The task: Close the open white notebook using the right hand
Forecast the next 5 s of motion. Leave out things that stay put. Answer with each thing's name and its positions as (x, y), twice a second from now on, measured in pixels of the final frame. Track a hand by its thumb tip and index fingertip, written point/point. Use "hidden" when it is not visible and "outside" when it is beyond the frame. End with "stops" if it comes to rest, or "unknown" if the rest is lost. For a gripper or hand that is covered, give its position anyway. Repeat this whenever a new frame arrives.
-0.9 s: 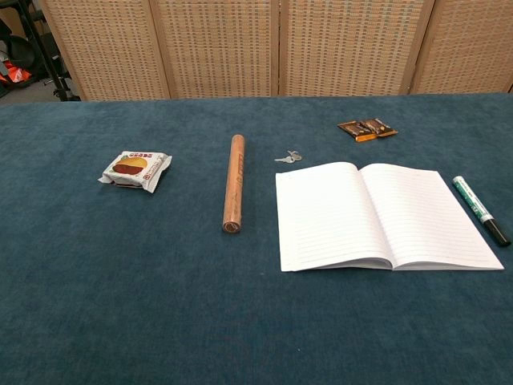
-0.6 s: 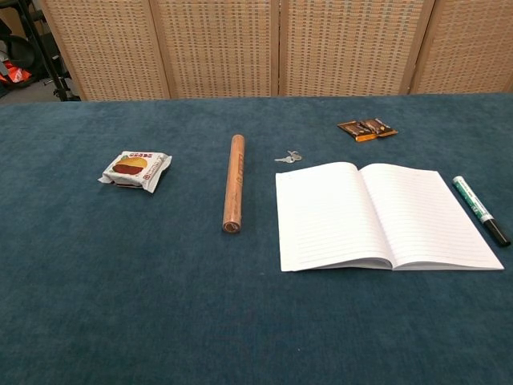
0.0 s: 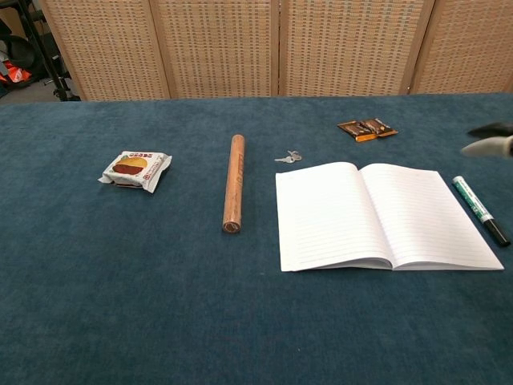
white lined notebook: (378, 217) (378, 217) (378, 217) (378, 217) (380, 216) (383, 211) (390, 201) (396, 193) (406, 189) (415, 175) (438, 166)
green and white marker: (481, 211) hidden (481, 211) (481, 211) (481, 211) (481, 211) (485, 210) (487, 211) (497, 211) hidden hidden
right robot hand: (511, 253)/(462, 151) (429, 272)/(358, 184) (375, 279)/(312, 197) (354, 274)/(298, 197) (352, 273)/(295, 194) (350, 266)/(309, 204) (350, 231)/(323, 204) (354, 203)/(331, 200) (377, 189)/(349, 181) (411, 167)/(390, 161) (438, 150)/(442, 145)

